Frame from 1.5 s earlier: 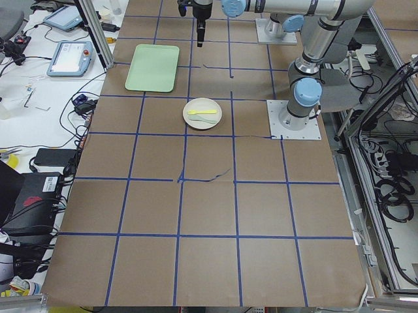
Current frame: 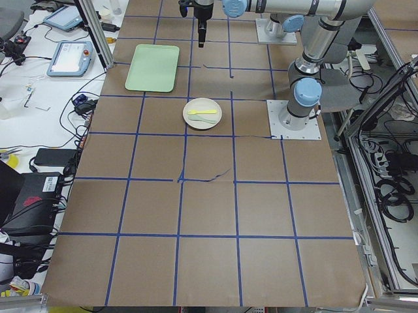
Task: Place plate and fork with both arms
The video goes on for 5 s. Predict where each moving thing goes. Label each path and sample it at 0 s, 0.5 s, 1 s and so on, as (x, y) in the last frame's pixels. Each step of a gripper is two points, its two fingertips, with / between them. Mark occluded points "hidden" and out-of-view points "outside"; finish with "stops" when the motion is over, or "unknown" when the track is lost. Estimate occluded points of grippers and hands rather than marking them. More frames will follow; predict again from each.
robot's left gripper: (201, 48)/(201, 35) (201, 48)/(201, 35) (201, 48)/(201, 35) (201, 48)/(201, 35) (201, 48)/(201, 35) (201, 50)/(201, 37) (200, 74)/(200, 60) (203, 112)/(203, 97) (205, 131)/(205, 119) (203, 134)/(202, 123) (202, 130)/(202, 129)

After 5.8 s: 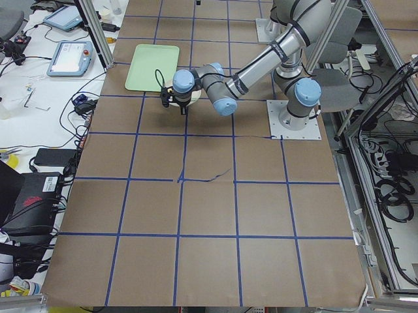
white round plate: (182, 93) (168, 80) (154, 67) stops
pale green spoon: (182, 98) hidden hidden hidden (152, 71) stops
robot's left gripper: (177, 102)/(177, 101) (157, 83)/(157, 82) (152, 77)/(152, 77) (152, 82)/(152, 77) (155, 79)/(156, 67) (172, 54)/(174, 41) (194, 50)/(194, 38) (199, 51)/(199, 39) stops
robot's right gripper: (198, 6)/outside (198, 6)/outside (198, 6)/outside (198, 6)/outside (198, 6)/outside (198, 6)/outside (197, 6)/outside (192, 11)/(192, 1) (171, 37)/(173, 27) (157, 55)/(158, 46) (156, 64)/(157, 57)

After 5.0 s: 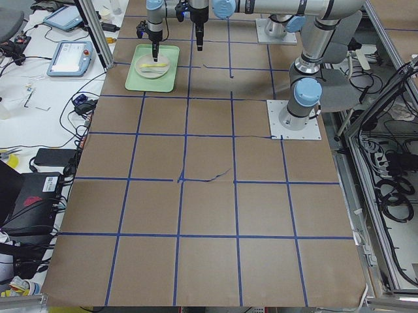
yellow plastic fork: (153, 65) (153, 65) (153, 65) (153, 65) (154, 59) (156, 53) (158, 51) stops
robot's right gripper: (156, 63)/(157, 56) (158, 67)/(158, 61) (158, 68)/(159, 63) (159, 67)/(159, 65) (157, 60)/(157, 58) (159, 51)/(160, 49) (164, 53)/(164, 51) (166, 44)/(167, 37) (179, 8)/outside outside outside

